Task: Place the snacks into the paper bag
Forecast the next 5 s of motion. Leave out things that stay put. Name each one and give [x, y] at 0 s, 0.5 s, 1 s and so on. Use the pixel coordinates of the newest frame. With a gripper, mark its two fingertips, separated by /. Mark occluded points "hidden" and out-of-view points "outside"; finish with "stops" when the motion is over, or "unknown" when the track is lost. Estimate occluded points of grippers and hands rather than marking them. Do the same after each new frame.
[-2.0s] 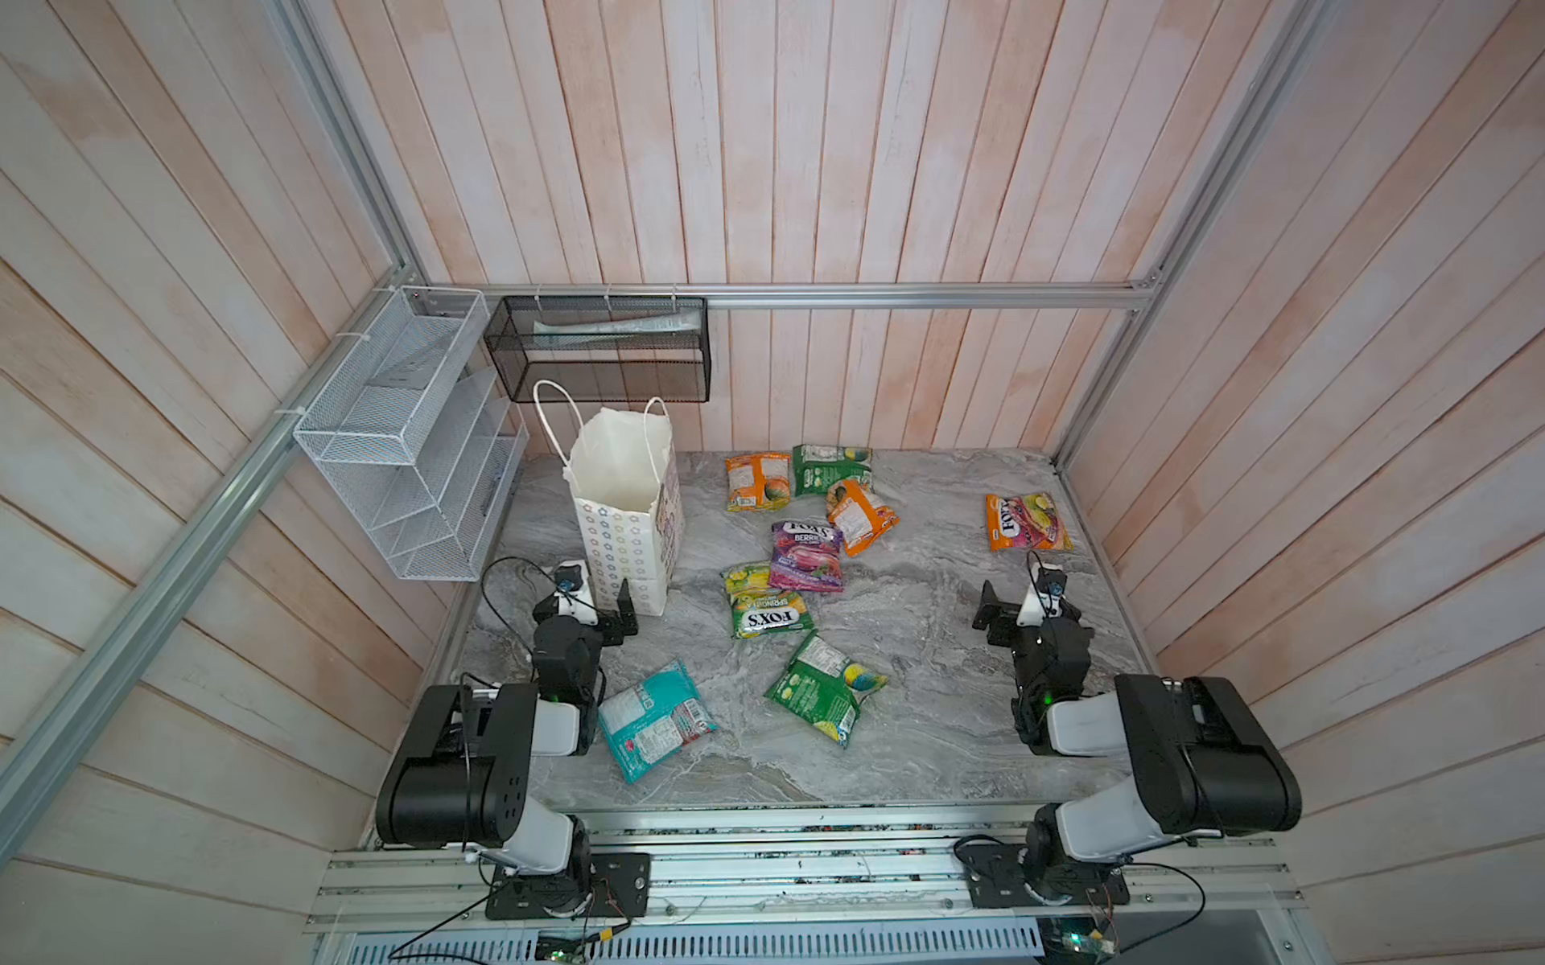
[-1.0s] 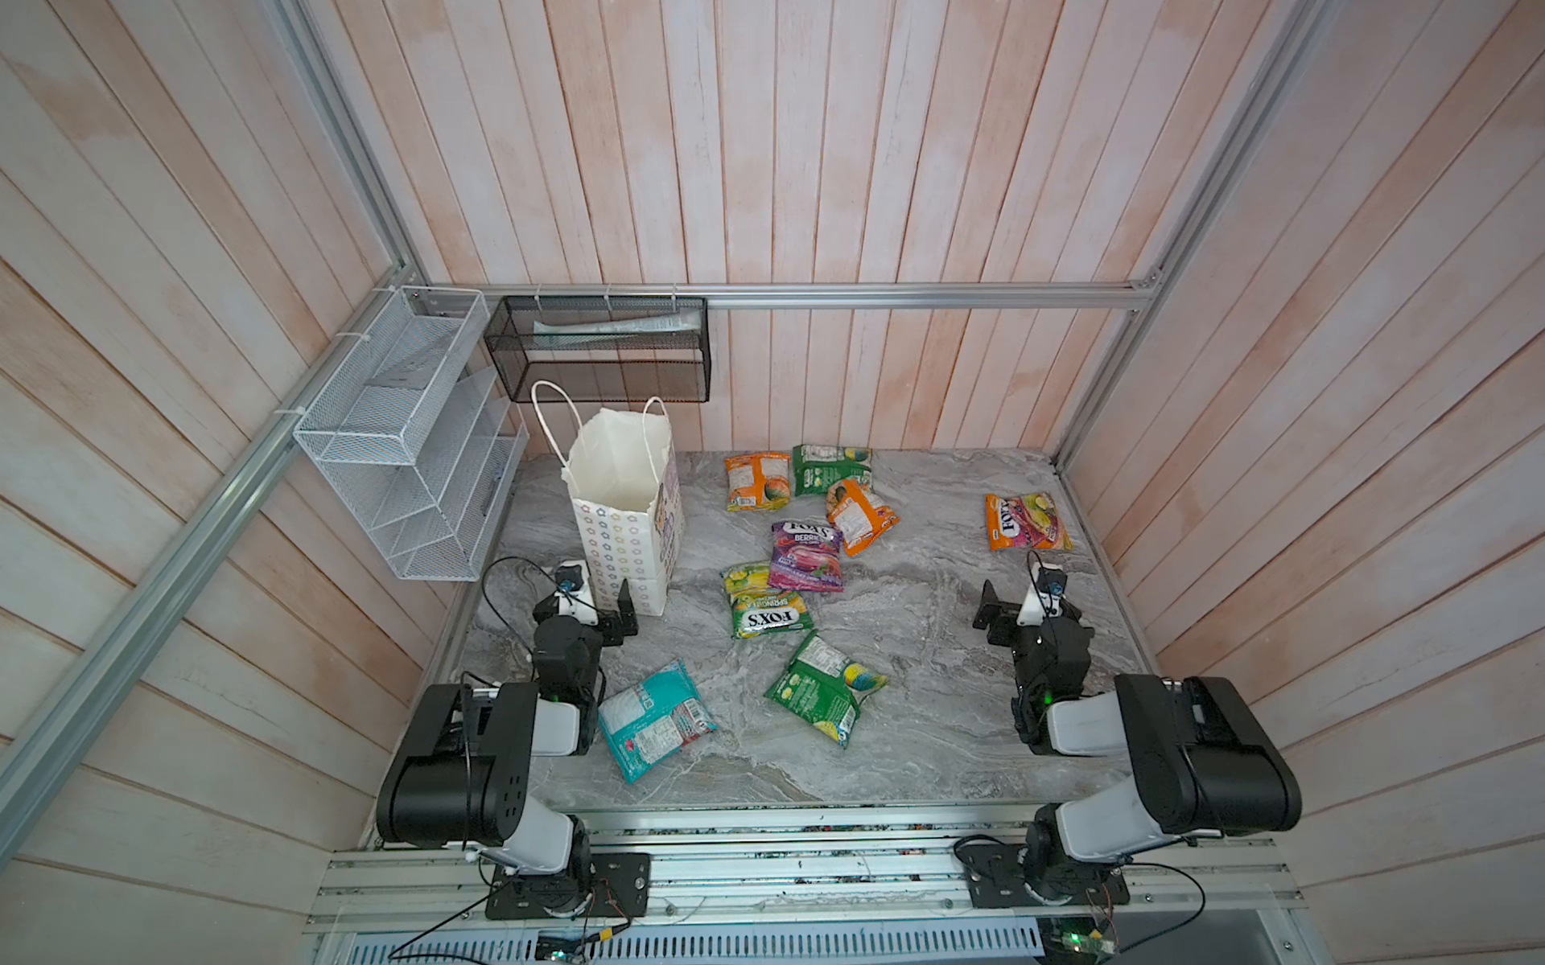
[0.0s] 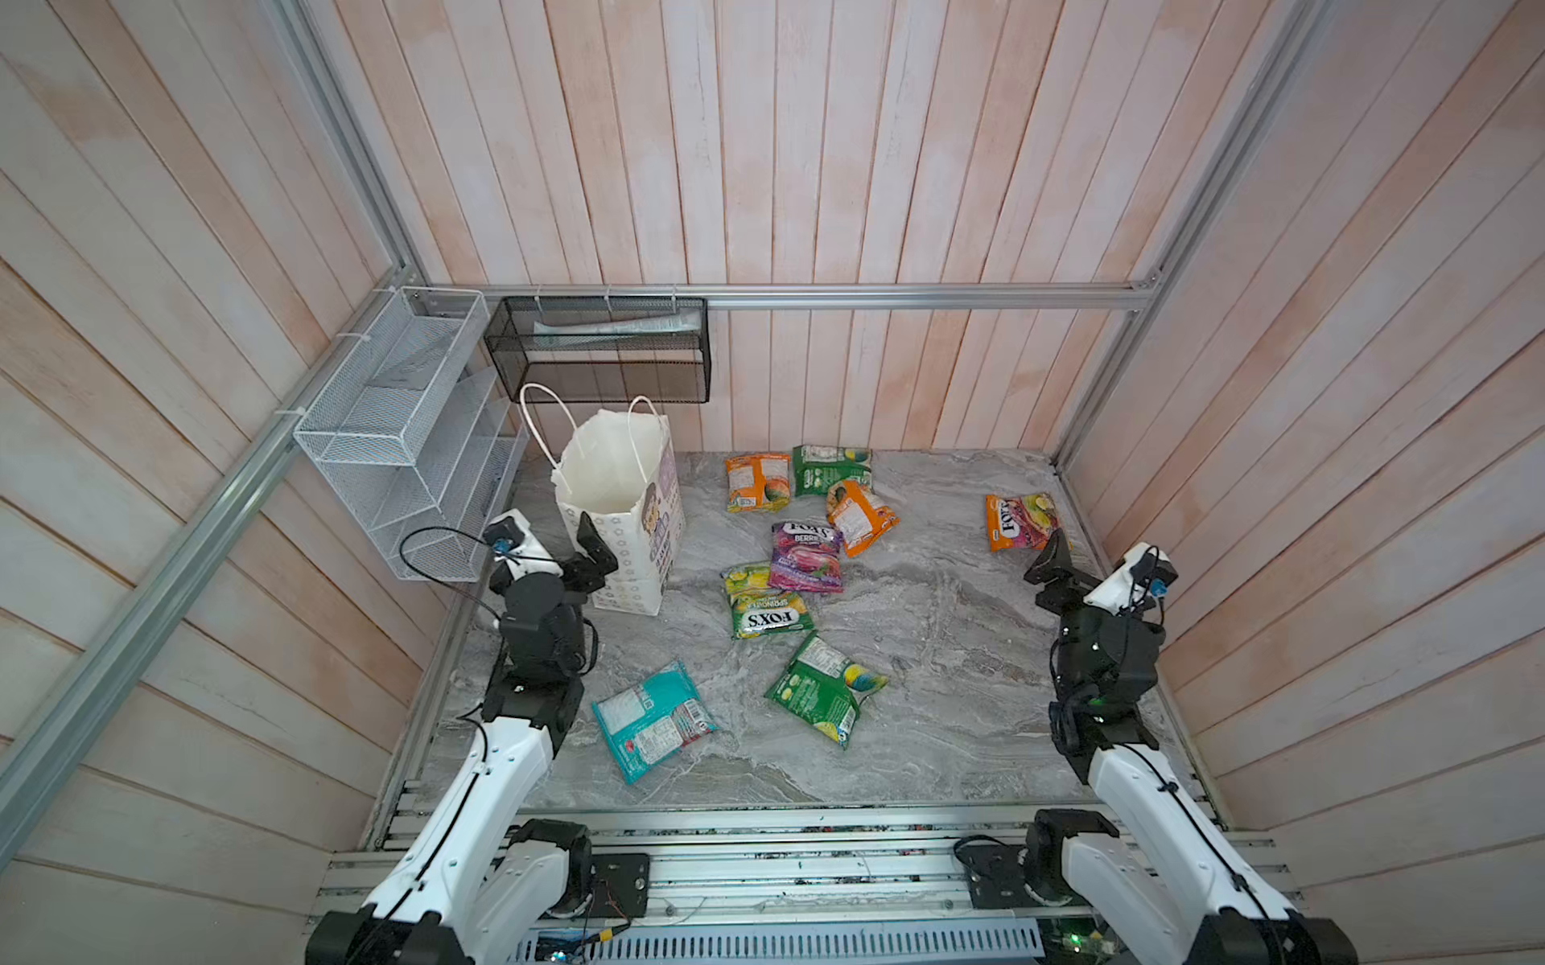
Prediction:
white paper bag: [620, 507] [620, 507] [621, 507] [623, 507] [642, 508] [657, 522] [649, 541] [662, 538] [672, 537] stops
orange and pink Fox's candy packet: [1026, 521] [1026, 521] [1026, 521] [1026, 521] [1026, 521] [1026, 521] [1026, 521] [1026, 521] [1025, 520] [1016, 502] [994, 454]
robot's left gripper: [524, 545]/[585, 516] [522, 494]/[575, 455] [525, 473]/[584, 442] [544, 463]/[576, 449] [583, 461]/[584, 460] [609, 474]/[610, 473] [603, 490]/[604, 490] [619, 487]/[620, 487] [627, 487]/[628, 486] stops
robot's right gripper: [1058, 531]/[1118, 560] [1067, 553]/[1108, 590] [1042, 560]/[1083, 594] [1018, 572]/[1060, 599] [1010, 573]/[1052, 601] [1026, 556]/[1066, 600] [1022, 523]/[1062, 558] [1004, 519]/[1048, 542] [993, 519]/[1034, 535] [1008, 522]/[1011, 523] [1005, 496]/[1006, 496]

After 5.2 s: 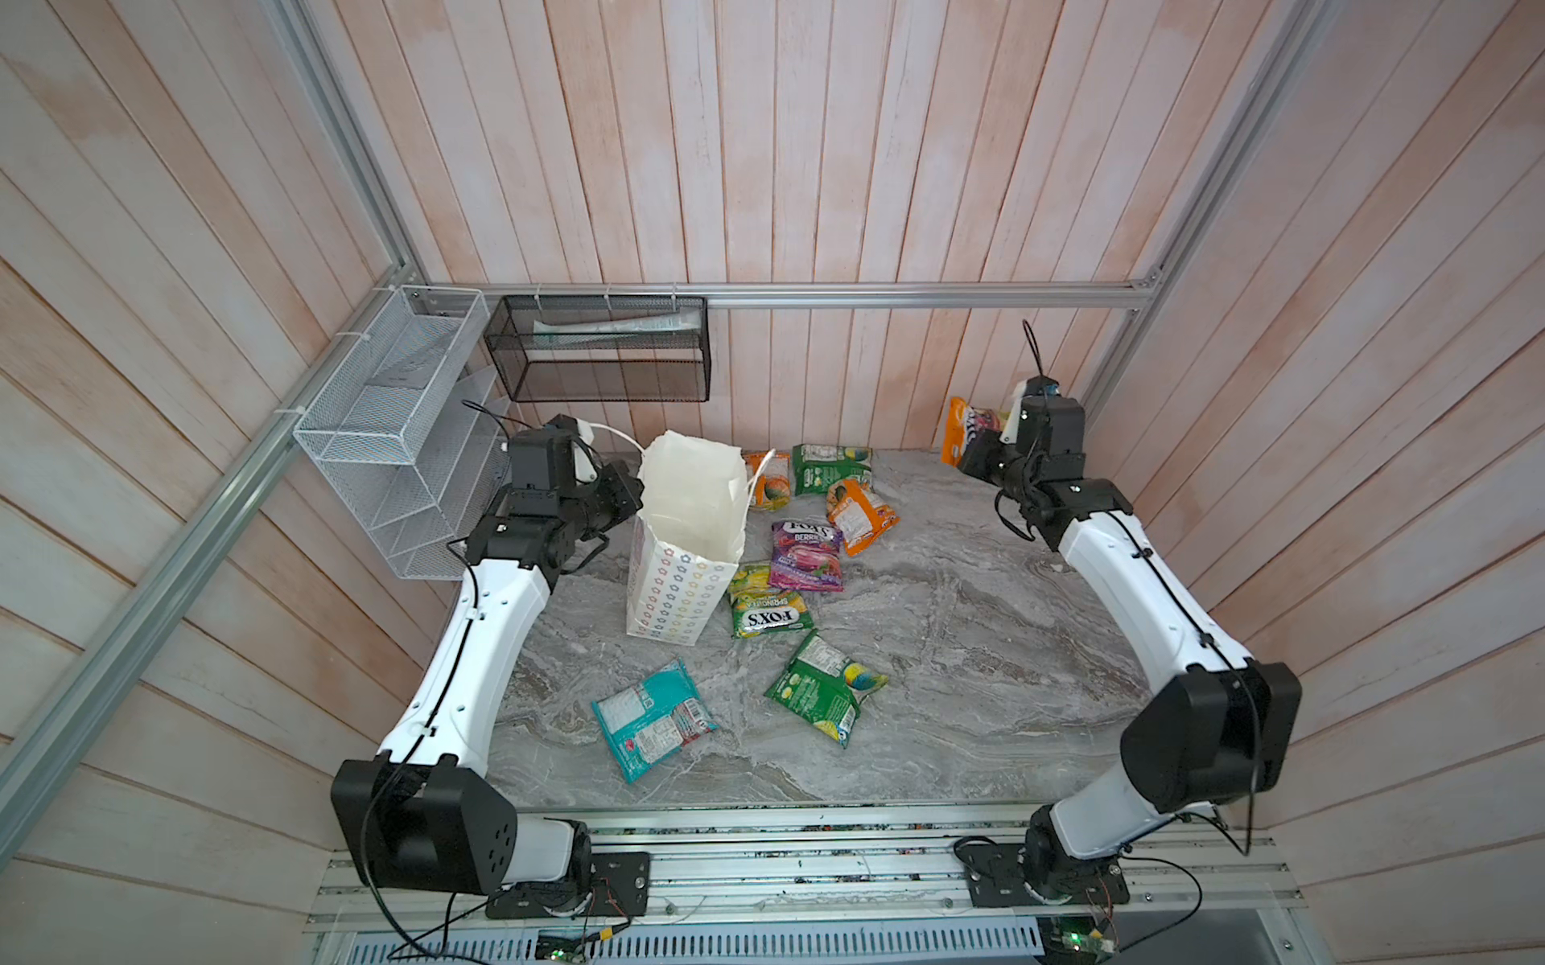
orange and pink Fox's candy packet: [985, 434] [741, 403] [675, 447] [702, 464] [701, 481] hidden hidden [683, 548] stops
robot's right gripper: [973, 443]/[974, 443] [750, 418]/[751, 418] [675, 465]/[676, 465] [704, 469]/[705, 469] [703, 485]/[705, 485] [674, 436]/[703, 431] [746, 477]/[796, 463] [894, 573]/[943, 586] [894, 536]/[932, 559] [877, 499]/[911, 518] [860, 496]/[888, 510]

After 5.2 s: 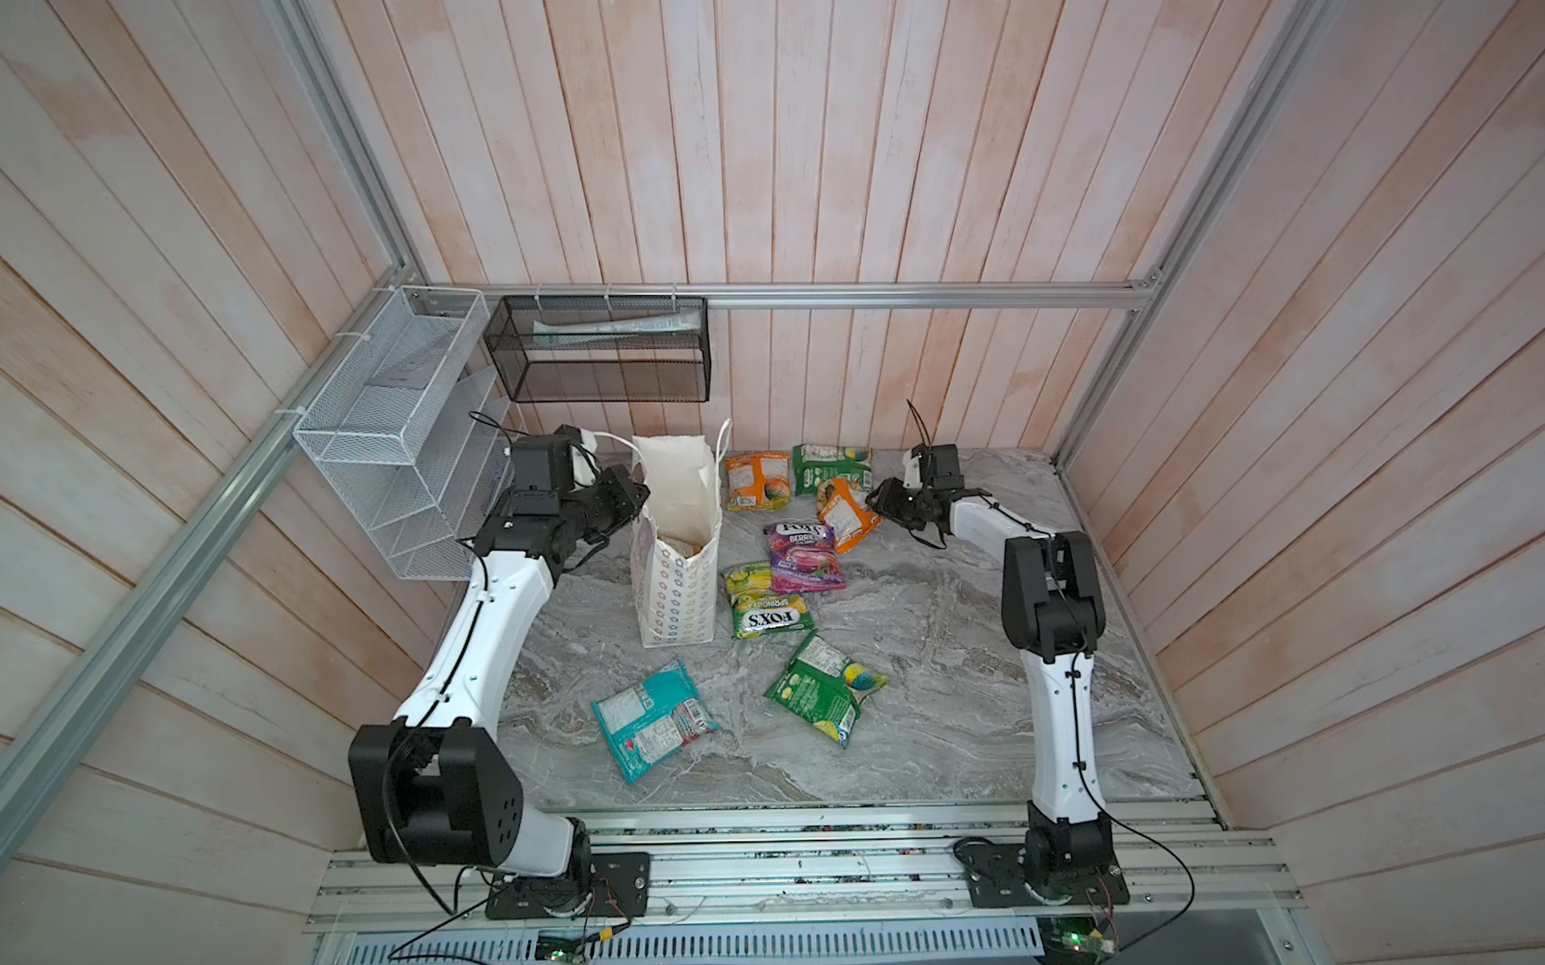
orange snack packet: [847, 514] [850, 519] [884, 499] [850, 463] [774, 435] [706, 425] [675, 457] [685, 497] [695, 538] stops
robot's right gripper: [863, 500]/[879, 509] [874, 515]/[874, 515] [898, 476]/[898, 477] [873, 444]/[874, 444] [801, 405]/[801, 405] [718, 392]/[718, 391] [680, 434]/[681, 434] [685, 465]/[686, 465] [680, 444]/[702, 443] [795, 398]/[836, 408] [878, 451]/[910, 477]

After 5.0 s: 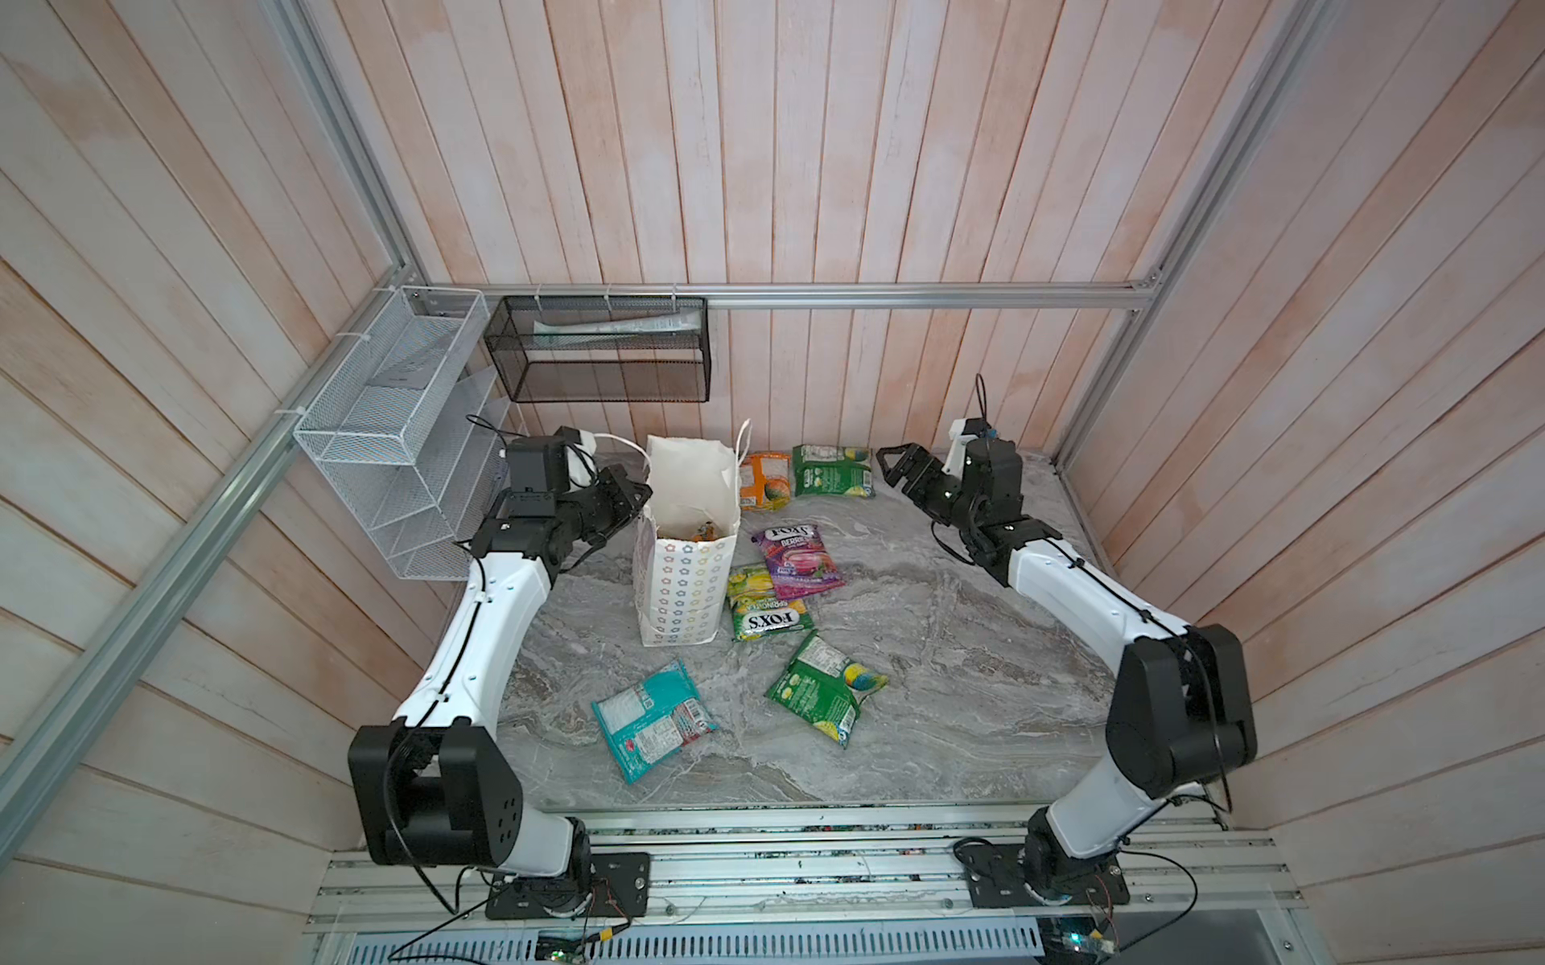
green snack packet: [833, 470] [833, 470] [833, 470] [831, 470] [828, 472] [849, 478] [881, 473] [803, 454] [725, 436] [672, 458] [685, 486]
robot's right gripper: [878, 454]/[910, 480] [859, 469]/[886, 492] [854, 471]/[879, 491] [847, 470]/[872, 484] [846, 484]/[848, 484] [862, 485]/[862, 485] [904, 449]/[904, 450] [859, 410]/[860, 411] [745, 371]/[746, 370] [681, 434]/[682, 433] [701, 465]/[701, 464]

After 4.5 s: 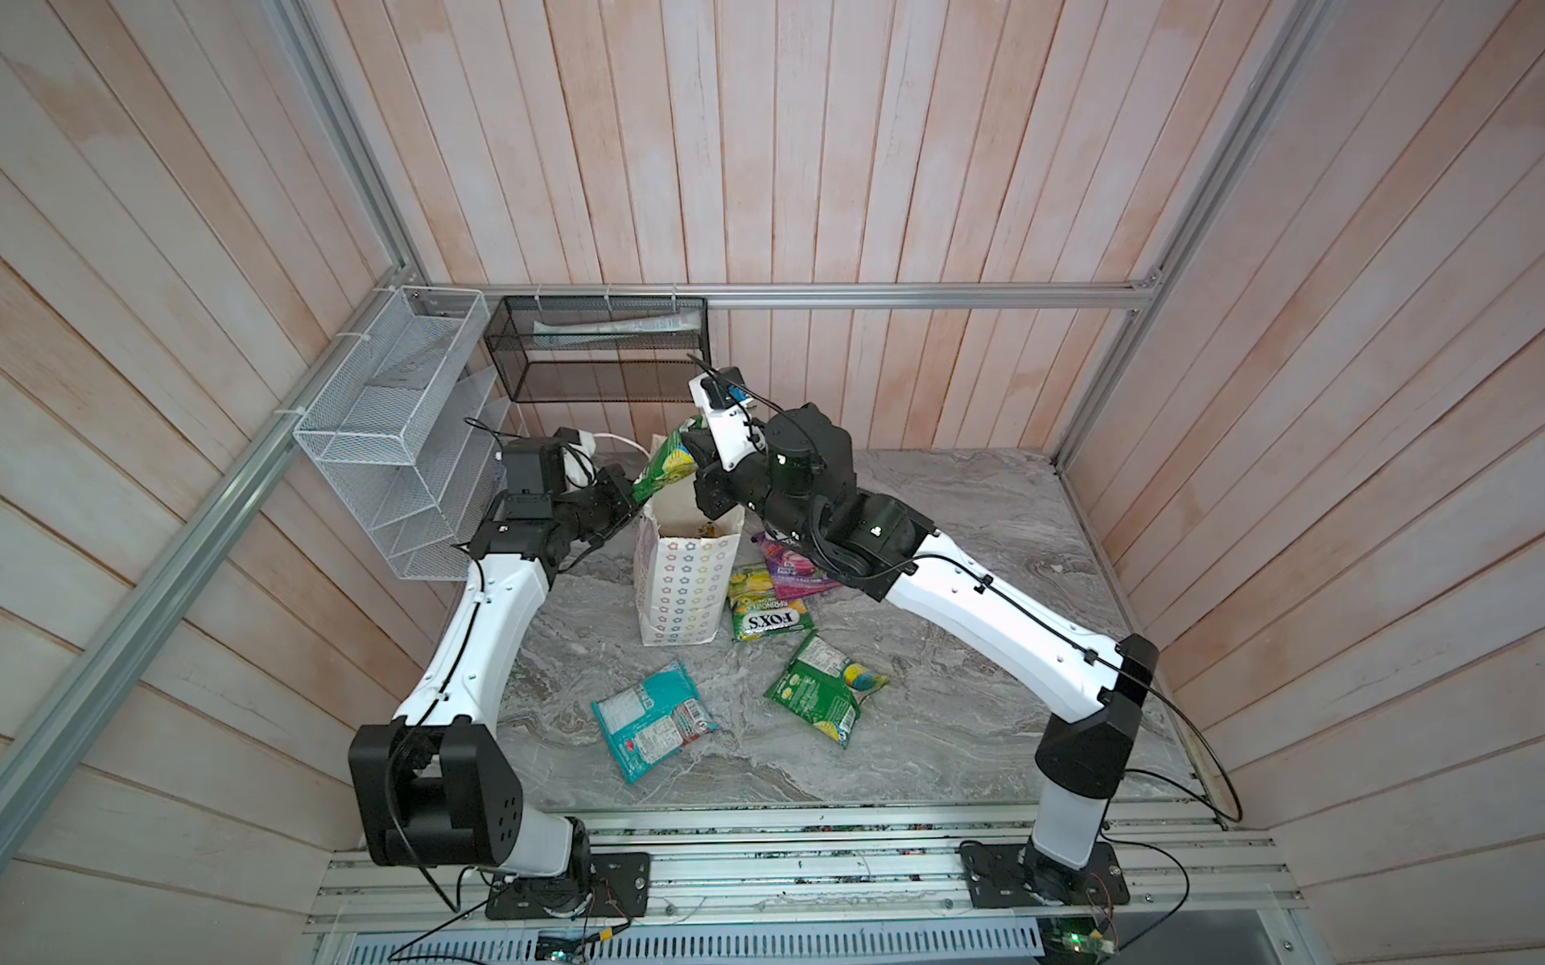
white paper bag: [688, 538] [688, 538] [688, 538] [691, 538] [693, 538] [693, 538] [691, 538] [708, 511] [803, 491] [907, 525] [913, 549]
orange snack packet: [695, 540] [695, 540] [695, 540] hidden hidden hidden hidden [719, 507] [816, 501] [923, 528] [917, 552]
green snack packet: [671, 463] [686, 487] [707, 480] [712, 520] [715, 536] [715, 536] [711, 537] [700, 515] [804, 503] [889, 520] [890, 542]
robot's left gripper: [651, 491]/[652, 490] [651, 491]/[652, 490] [651, 491]/[652, 490] [651, 491]/[652, 490] [651, 490]/[652, 489] [651, 490]/[652, 489] [651, 490]/[651, 489] [626, 481]/[627, 481] [762, 423]/[763, 423] [863, 483]/[863, 483] [863, 490]/[917, 478]
robot's right gripper: [681, 437]/[682, 436] [703, 465]/[704, 464] [725, 455]/[725, 454] [702, 461]/[713, 456] [698, 457]/[748, 437] [752, 434]/[808, 428] [747, 436]/[749, 436] [712, 395]/[713, 395] [875, 380]/[876, 380] [979, 438]/[980, 439] [985, 464]/[986, 464]

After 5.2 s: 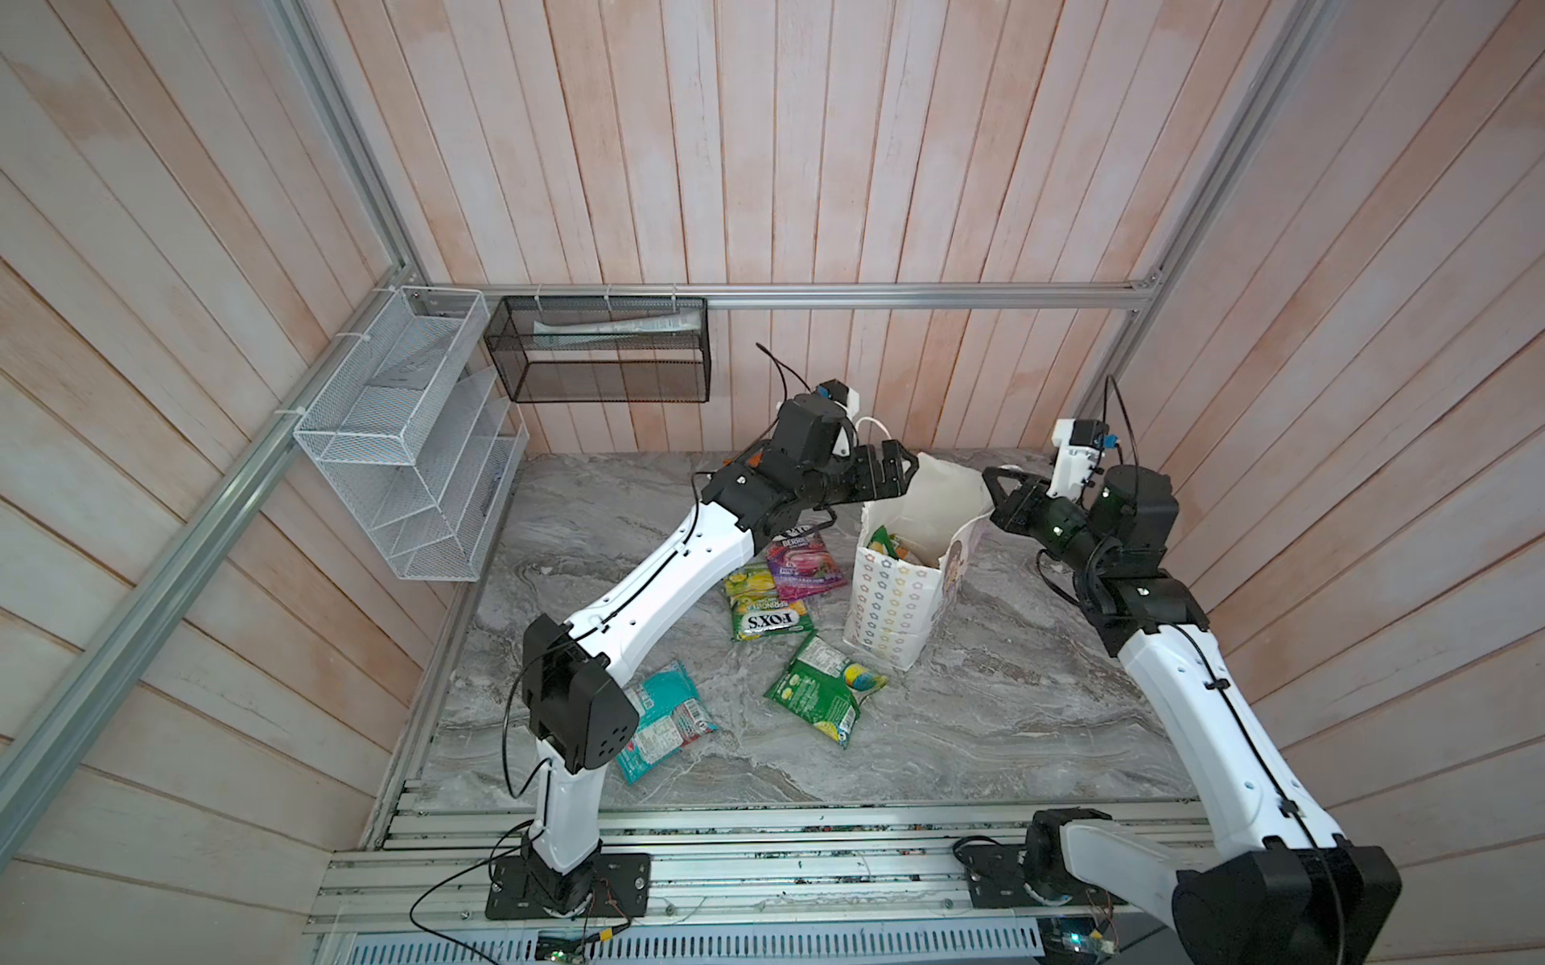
teal snack packet: [654, 719] [654, 719] [654, 719] [654, 719] [658, 711] [667, 697] [669, 692] [669, 692] [669, 690] [666, 678] [707, 589]
robot's left gripper: [858, 472]/[916, 463] [741, 503]/[804, 498] [634, 690]/[690, 657] [619, 745]/[668, 700] [629, 746]/[662, 714] [643, 730]/[659, 714] [629, 695]/[673, 654] [622, 745]/[667, 702] [636, 724]/[660, 702] [647, 696]/[650, 694] [694, 593]/[695, 593]

